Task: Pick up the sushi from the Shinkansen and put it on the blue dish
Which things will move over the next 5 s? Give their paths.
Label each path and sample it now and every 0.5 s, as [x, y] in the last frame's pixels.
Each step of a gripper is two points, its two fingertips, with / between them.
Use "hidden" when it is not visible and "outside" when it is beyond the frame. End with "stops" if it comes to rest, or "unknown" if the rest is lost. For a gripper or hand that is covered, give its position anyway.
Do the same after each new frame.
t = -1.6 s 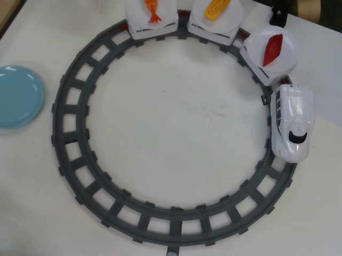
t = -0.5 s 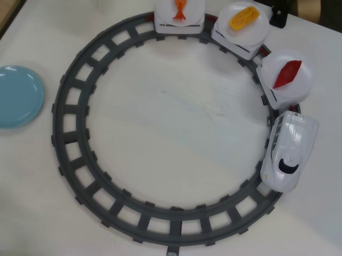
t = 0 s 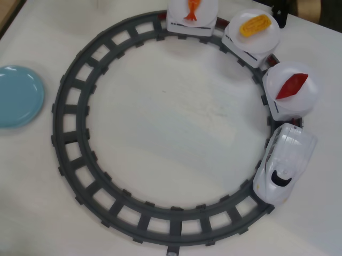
red tuna sushi: [292, 86] [294, 99] [296, 113] [296, 126] [293, 140] [289, 153] [283, 165] [276, 177] [266, 188] [254, 198] [242, 206]
yellow egg sushi: [255, 26] [265, 36] [275, 45] [283, 55] [290, 68] [295, 80] [299, 93] [301, 107] [302, 121] [300, 135] [296, 149]
orange shrimp sushi: [193, 5] [207, 7] [221, 9] [233, 13] [244, 20] [255, 28] [265, 36] [275, 45] [283, 56] [289, 68] [294, 81]
white toy Shinkansen locomotive: [284, 163] [277, 175] [269, 186] [260, 197] [247, 206] [234, 213] [220, 220] [205, 223] [188, 225] [172, 225] [156, 223]
white train car with round plate: [291, 90] [293, 103] [296, 116] [296, 129] [294, 142] [290, 155] [284, 168] [277, 180] [267, 191] [256, 201] [244, 209]
white train car with round plate: [252, 36] [261, 45] [271, 54] [278, 65] [285, 78] [290, 90] [294, 102] [297, 114] [297, 128] [295, 141] [291, 154]
white train car with round plate: [192, 11] [205, 14] [217, 17] [229, 22] [242, 28] [252, 36] [262, 44] [271, 54] [278, 65] [285, 76] [290, 88]

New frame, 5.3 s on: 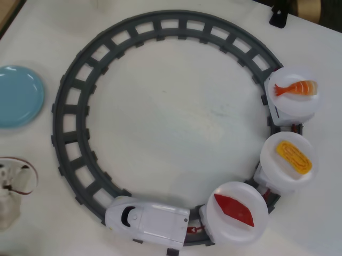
red tuna sushi: [234, 210] [219, 216] [203, 219] [188, 221] [172, 221] [156, 220] [143, 215] [68, 138] [21, 105] [2, 95] [9, 96]
yellow egg sushi: [293, 157] [287, 171] [278, 183] [268, 194] [255, 203] [242, 211] [231, 217] [216, 221] [199, 224] [182, 224] [165, 223]
orange shrimp sushi: [297, 89] [300, 103] [300, 117] [300, 131] [297, 144] [292, 157] [287, 168] [279, 179] [270, 190] [258, 199] [245, 207]
white toy Shinkansen locomotive: [148, 221] [134, 217] [120, 209] [106, 201] [94, 191] [85, 179] [79, 170] [76, 158] [72, 145] [69, 132] [67, 118]
white train car with round plate: [236, 213] [221, 219] [206, 223] [189, 225] [173, 225] [158, 223] [146, 220] [132, 214] [117, 206] [104, 197] [93, 187]
white train car with round plate: [288, 162] [281, 175] [272, 186] [262, 197] [250, 206] [237, 213] [226, 217] [212, 222] [196, 224] [180, 224] [164, 222]
white train car with round plate: [293, 95] [296, 108] [296, 121] [296, 135] [293, 148] [288, 161] [283, 171] [276, 182] [266, 193] [255, 202] [242, 210]
white robot gripper: [10, 195]/[11, 213] [115, 184]/[102, 209] [136, 186]/[120, 214] [160, 191]/[139, 221] [173, 196]/[150, 228] [160, 208]/[148, 226] [147, 207]/[138, 223] [67, 130]/[60, 146] outside outside outside

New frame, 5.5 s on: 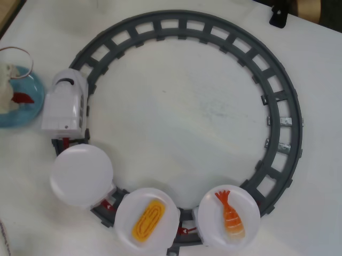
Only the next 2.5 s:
red tuna sushi: [15, 98] [16, 94] [17, 91] stops
yellow egg sushi: [149, 221] [133, 214] [117, 207] [105, 197] [93, 186] [81, 175]
orange shrimp sushi: [231, 215] [215, 219] [198, 223] [181, 223] [164, 222] [148, 220]
white toy Shinkansen locomotive: [66, 105] [69, 92] [72, 80] [79, 70] [86, 60] [94, 50]
white train car with round plate: [82, 176] [75, 163] [69, 150] [66, 136] [64, 122] [61, 108]
white train car with round plate: [148, 220] [133, 214] [118, 208] [106, 198] [94, 187] [83, 177]
white train car with round plate: [228, 218] [213, 221] [197, 224] [181, 223] [164, 222] [148, 221]

